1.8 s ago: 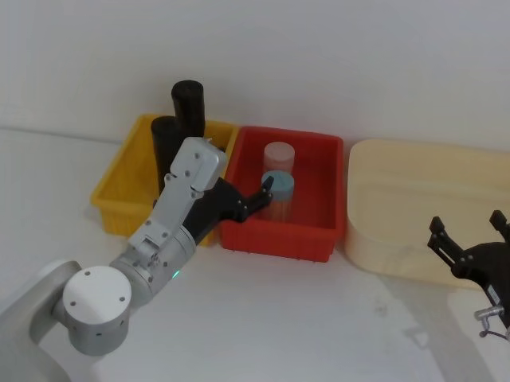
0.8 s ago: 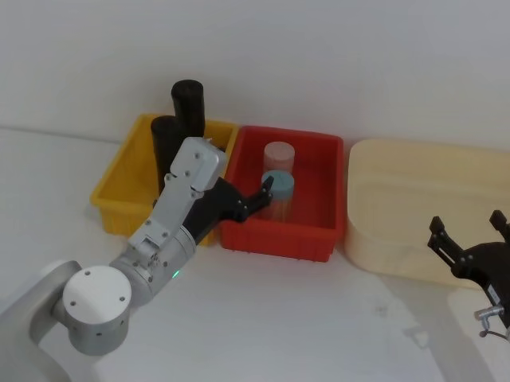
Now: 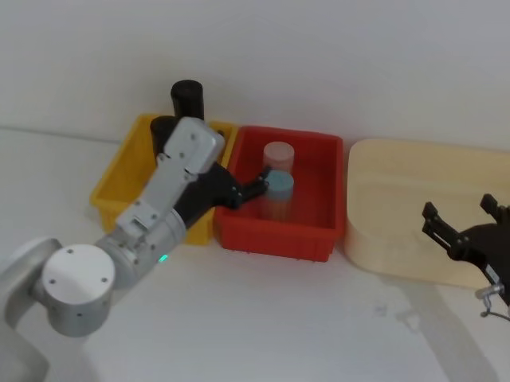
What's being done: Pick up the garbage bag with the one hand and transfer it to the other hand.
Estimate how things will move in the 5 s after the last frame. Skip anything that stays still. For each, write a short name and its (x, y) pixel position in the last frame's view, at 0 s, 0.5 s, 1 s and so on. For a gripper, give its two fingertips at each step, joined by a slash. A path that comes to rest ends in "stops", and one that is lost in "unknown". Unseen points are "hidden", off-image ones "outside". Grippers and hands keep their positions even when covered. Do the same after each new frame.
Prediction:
left gripper: (267, 169)/(220, 132) (195, 170)/(146, 127) (127, 165)/(76, 143) (140, 165)/(93, 145) (153, 166)/(110, 146) (172, 157)/(133, 137) (194, 146)/(156, 125) (197, 139)/(167, 122) (196, 136)/(172, 122) stops
right gripper: (429, 206)/(487, 198) (394, 181)/(447, 172) (355, 167)/(406, 158) (357, 164)/(408, 155) (358, 161)/(410, 153) (362, 165)/(413, 157) (367, 169)/(415, 163) (353, 170)/(399, 162) (320, 167)/(362, 159) (293, 169)/(334, 160) (276, 177)/(317, 164)

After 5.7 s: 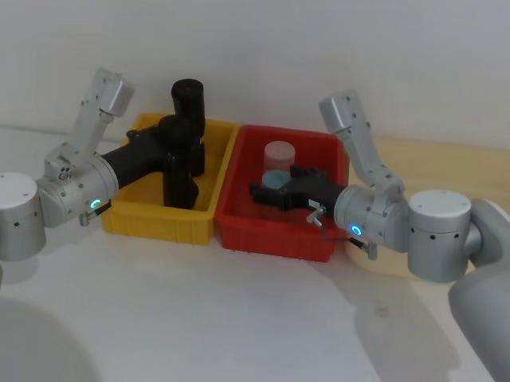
black garbage bag roll: (178, 162) (178, 162) (178, 162) (178, 162) (178, 162) (178, 162) (178, 162) (178, 162) (178, 162) (178, 148) (185, 98)
toothpick jar with blue lid: (277, 197) (277, 196) (278, 195) (280, 194) (279, 195) (279, 195) (279, 195) (279, 195) (280, 194) (281, 188) (288, 158)
left gripper: (196, 138)/(173, 124) (196, 138)/(173, 125) (196, 138)/(173, 125) (196, 138)/(173, 124) (196, 138)/(173, 124) (196, 138)/(173, 124) (196, 138)/(173, 124) (196, 138)/(173, 124) (196, 138)/(173, 124) (196, 120)/(173, 106) (203, 71)/(177, 55)
right gripper: (253, 188)/(293, 169) (254, 188)/(293, 168) (253, 187)/(292, 164) (251, 184)/(290, 161) (256, 186)/(295, 164) (261, 187)/(300, 167) (263, 187)/(302, 168) (266, 185)/(298, 169) (269, 183)/(295, 169) (269, 176)/(296, 163) (278, 144)/(308, 130)

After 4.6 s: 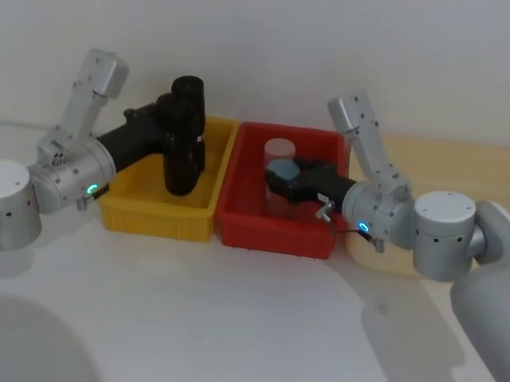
black garbage bag roll: (178, 145) (195, 92) (250, 68) (322, 74) (373, 77) (395, 78) (401, 79) stops
toothpick jar with blue lid: (281, 187) (299, 149) (364, 107) (460, 96) (488, 126) (453, 167) (420, 200) (420, 200) (420, 200) (420, 200) (424, 201)
left gripper: (196, 117)/(173, 103) (214, 64)/(188, 48) (272, 38)/(247, 22) (347, 45)/(323, 26) (402, 48)/(379, 28) (425, 48)/(401, 27) (432, 49)/(408, 28) stops
right gripper: (269, 174)/(296, 162) (289, 135)/(320, 121) (353, 95)/(391, 82) (451, 83)/(488, 76) (483, 110)/(508, 105) (458, 134)/(505, 129) (439, 145)/(495, 136) (429, 151)/(486, 134) (416, 148)/(473, 125) (402, 136)/(457, 107) (386, 123)/(442, 94)

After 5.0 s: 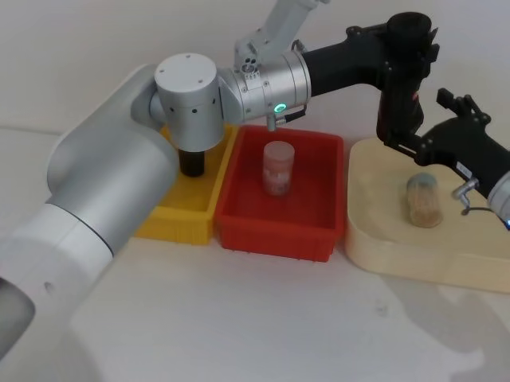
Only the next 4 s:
black garbage bag roll: (404, 79) (404, 79) (404, 79) (401, 78) (403, 77) (409, 75) (459, 97) (494, 203) (498, 243)
left gripper: (435, 49)/(411, 28) (435, 49)/(411, 28) (435, 49)/(411, 28) (435, 48)/(411, 27) (438, 51)/(409, 25) (444, 56)/(406, 22) stops
right gripper: (386, 123)/(442, 94) (372, 106)/(426, 83) (368, 95)/(420, 78) (373, 88)/(413, 76) (378, 84)/(414, 76) (384, 82)/(419, 74) (438, 84)/(473, 76) (484, 90)/(508, 86) (497, 95)/(508, 91)

